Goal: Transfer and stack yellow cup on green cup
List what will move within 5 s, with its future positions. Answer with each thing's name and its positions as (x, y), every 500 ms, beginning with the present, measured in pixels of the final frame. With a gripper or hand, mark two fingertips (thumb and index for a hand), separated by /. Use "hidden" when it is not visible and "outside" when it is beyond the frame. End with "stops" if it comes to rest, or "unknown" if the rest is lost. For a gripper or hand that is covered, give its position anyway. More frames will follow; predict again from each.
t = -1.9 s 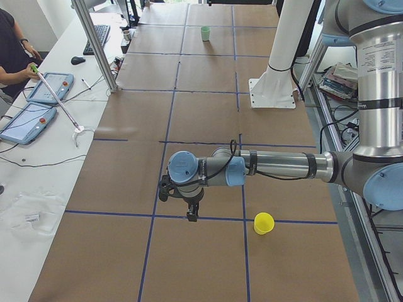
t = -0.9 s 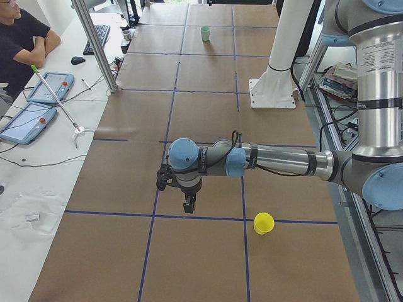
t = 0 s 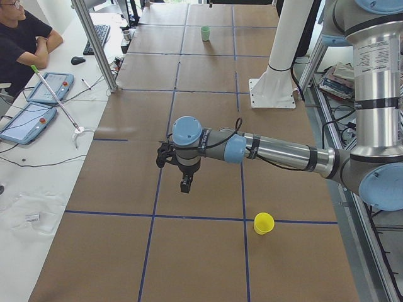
hand on the left: (43, 38)/(45, 39) (43, 38)/(45, 39) (43, 38)/(45, 39) (43, 38)/(45, 39) (46, 39)/(48, 41) (57, 45)/(61, 47) (68, 52)/(74, 53) (77, 57)/(85, 58) stops
robot's left gripper: (188, 190)/(193, 170) (195, 177)/(194, 158) (202, 174)/(195, 159) (212, 177)/(199, 169) (222, 183)/(204, 181) (236, 192)/(217, 196) (246, 209)/(227, 216) (258, 211)/(240, 220) (269, 218)/(251, 227) (274, 223)/(257, 233) (276, 230)/(262, 238)

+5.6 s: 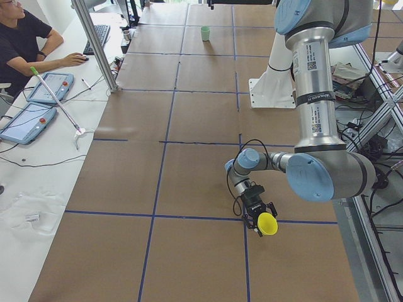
yellow cup: (267, 224) (235, 208) (203, 191) (182, 169) (161, 146) (157, 120) (164, 101) (179, 86) (195, 72) (202, 68) (207, 67)
hand on the right: (34, 62)/(36, 65) (34, 62)/(36, 65) (34, 62)/(36, 65) (34, 62)/(36, 65) (34, 62)/(36, 65) (34, 62)/(36, 65) (32, 51)/(32, 54) (27, 32)/(25, 33) (23, 13)/(18, 12) (22, 9)/(16, 8) (21, 8)/(16, 8)
robot's left gripper: (274, 229)/(260, 235) (249, 220)/(233, 221) (210, 204)/(196, 201) (182, 186)/(171, 181) (161, 159)/(155, 152) (152, 125)/(152, 117) (167, 100)/(171, 93) (183, 84)/(189, 77) (192, 77)/(199, 71) (197, 73)/(204, 69) (202, 74)/(209, 69)
robot's right gripper: (212, 13)/(210, 10) (210, 12)/(208, 9) (209, 11)/(206, 8) (206, 10)/(202, 7) (200, 12)/(196, 9) (193, 17)/(189, 14) (187, 24)/(184, 22) (188, 32)/(187, 31) (196, 45)/(195, 43) (204, 55)/(204, 53) (203, 58)/(202, 56)

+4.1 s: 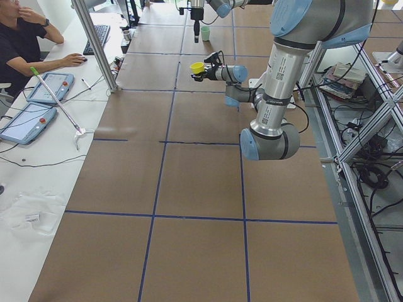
yellow cup: (198, 69) (203, 68) (207, 67) (209, 67) (210, 66) (210, 66) (211, 66) (211, 65) (207, 62) (201, 50) (200, 34)
robot's left gripper: (193, 76)/(200, 71) (198, 73)/(205, 68) (202, 74)/(210, 69) (204, 72)/(211, 68) (204, 72)/(211, 68) (204, 72)/(212, 67) (204, 72)/(212, 67) (204, 71)/(213, 65) stops
robot's right gripper: (198, 47)/(198, 46) (204, 56)/(204, 54) (202, 59)/(202, 56) (204, 62)/(204, 59) (208, 64)/(208, 62) (211, 67)/(210, 65) (211, 67)/(211, 66) (211, 66)/(211, 66) (208, 63)/(208, 63) (195, 50)/(195, 50) (193, 31)/(193, 30)

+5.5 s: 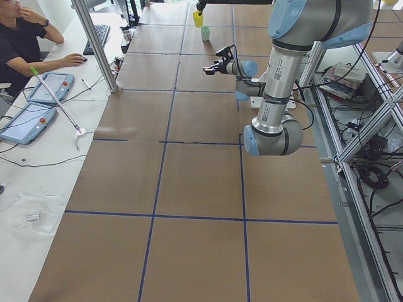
yellow cup: (198, 19) (201, 20) (203, 21) (204, 22) (205, 24) (205, 28) (205, 31) stops
hand on the right: (21, 8)/(16, 8) (21, 8)/(16, 8) (21, 8)/(16, 8) (21, 18)/(16, 20) (20, 29)/(16, 32) (28, 46)/(27, 50) (35, 60)/(37, 64) stops
robot's left gripper: (204, 70)/(214, 63) (204, 69)/(214, 63) (204, 69)/(214, 63) (204, 69)/(214, 63) (204, 69)/(214, 63) (203, 68)/(213, 61) (193, 71)/(202, 65) (177, 82)/(186, 75) (166, 101)/(175, 92) (157, 129)/(165, 116) (150, 162)/(161, 148)
robot's right gripper: (200, 19)/(200, 19) (205, 18)/(205, 18) (205, 20)/(205, 19) (206, 22)/(206, 21) (206, 22)/(207, 22) (206, 23)/(208, 21) (203, 23)/(208, 18) (203, 23)/(207, 17) (203, 18)/(205, 13) (203, 12)/(203, 7) (205, 8)/(205, 2)

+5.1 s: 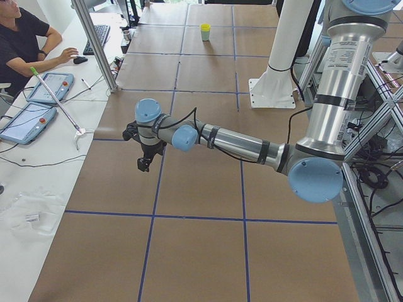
hand on the left: (73, 50)/(79, 52) (67, 48)/(71, 50) stops
robot's left gripper: (148, 171)/(160, 156) (152, 203)/(167, 185) (175, 225)/(183, 202) (181, 222)/(187, 199) (181, 216)/(186, 193) (182, 218)/(187, 195) (188, 219)/(193, 196) stops

